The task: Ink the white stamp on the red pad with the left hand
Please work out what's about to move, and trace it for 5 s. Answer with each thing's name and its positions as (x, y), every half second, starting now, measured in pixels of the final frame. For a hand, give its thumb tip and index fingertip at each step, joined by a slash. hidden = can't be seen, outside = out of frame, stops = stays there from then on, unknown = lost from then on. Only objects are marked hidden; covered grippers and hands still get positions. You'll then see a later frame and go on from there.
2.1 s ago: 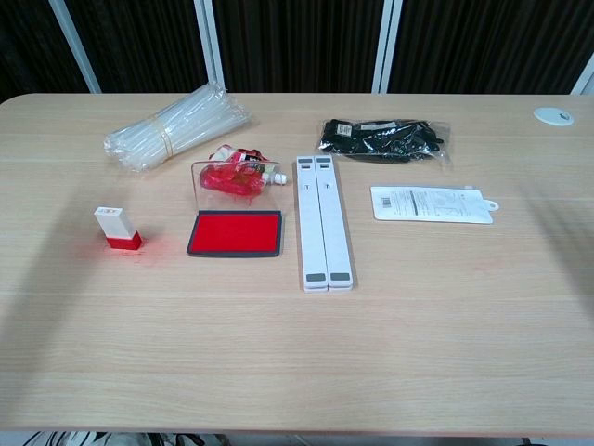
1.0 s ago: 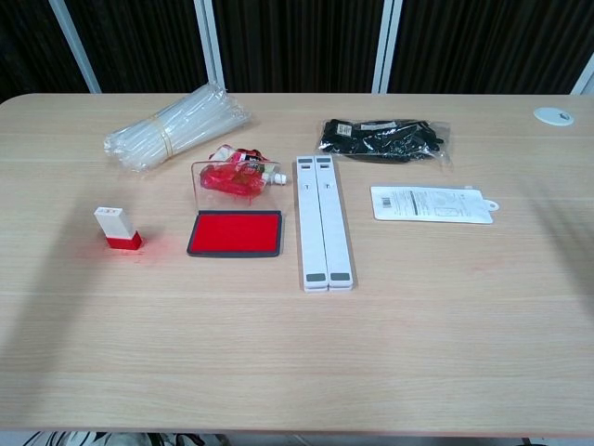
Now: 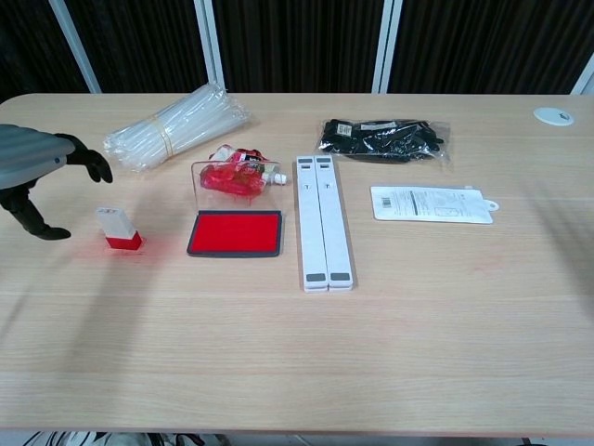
white stamp with red base: (118, 229) (118, 229) (118, 229) (118, 231) (118, 231) (115, 232) (139, 219) (191, 213) (204, 216) (208, 218) (210, 220)
left robot hand: (69, 234)/(110, 180) (91, 237)/(120, 203) (103, 240)/(125, 216) (109, 240)/(126, 222) (113, 241)/(128, 224) (118, 238)/(125, 223) (142, 224)/(148, 210) (197, 216)/(202, 202) (208, 220)/(214, 205) (212, 222)/(219, 208) (215, 225)/(221, 210)

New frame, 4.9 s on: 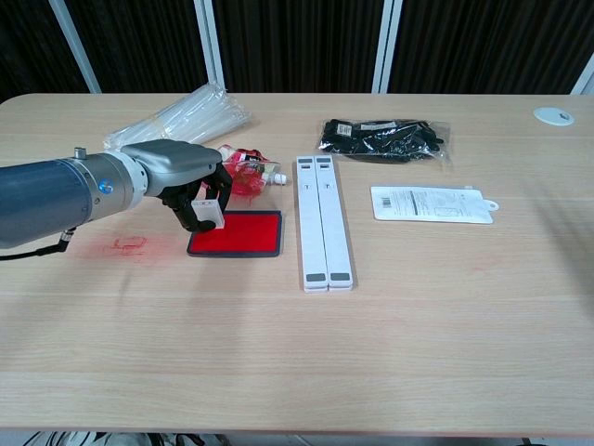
white stamp with red base: (210, 220) (211, 220) (217, 217) (223, 216) (224, 216) (225, 214) (208, 201) (161, 201) (128, 218) (127, 227) (131, 229)
left robot hand: (214, 225)/(221, 210) (216, 225)/(223, 210) (223, 222)/(229, 207) (229, 221)/(235, 207) (230, 222)/(236, 208) (231, 219)/(237, 205) (213, 206)/(220, 192) (167, 207)/(174, 193) (133, 223)/(141, 209) (133, 232)/(140, 218) (135, 236)/(143, 222)

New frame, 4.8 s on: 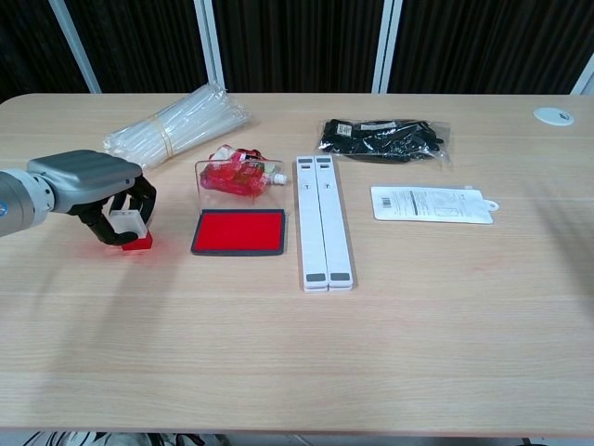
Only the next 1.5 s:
left robot hand: (136, 236)/(144, 222) (134, 235)/(143, 222) (131, 233)/(146, 221) (117, 241)/(163, 170)

